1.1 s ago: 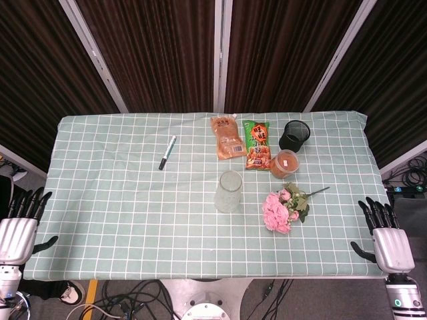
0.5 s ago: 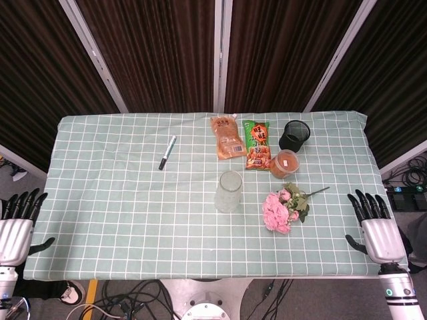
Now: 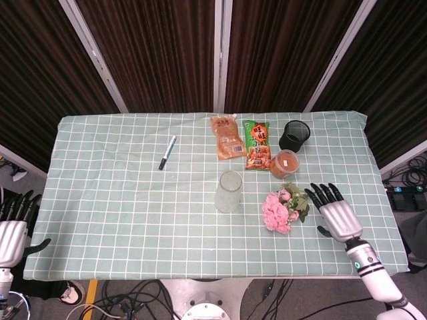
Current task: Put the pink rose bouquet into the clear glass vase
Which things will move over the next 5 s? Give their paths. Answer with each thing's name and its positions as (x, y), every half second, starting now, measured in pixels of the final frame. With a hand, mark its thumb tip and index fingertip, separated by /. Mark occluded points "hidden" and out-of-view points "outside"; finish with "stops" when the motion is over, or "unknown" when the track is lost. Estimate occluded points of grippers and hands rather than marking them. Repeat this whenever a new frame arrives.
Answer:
pink rose bouquet: (285, 208) (284, 208) (283, 208) (284, 205) (283, 190) (257, 169) (229, 172) (229, 168) (229, 170) (227, 179) (231, 183)
left robot hand: (50, 240)/(41, 195) (46, 240)/(37, 196) (46, 240)/(36, 196) (47, 241)/(37, 197) (47, 241)/(38, 197) (46, 241)/(36, 197) (42, 240)/(30, 196) (38, 241)/(26, 198) (35, 243)/(23, 199) (36, 243)/(25, 199) (40, 241)/(31, 197)
right robot hand: (318, 227)/(306, 189) (292, 222)/(274, 188) (284, 220)/(266, 187) (285, 216)/(273, 194) (287, 202)/(272, 174) (270, 184)/(248, 145) (247, 188)/(219, 144) (243, 185)/(217, 144) (240, 185)/(216, 148) (241, 192)/(224, 148) (274, 203)/(269, 152)

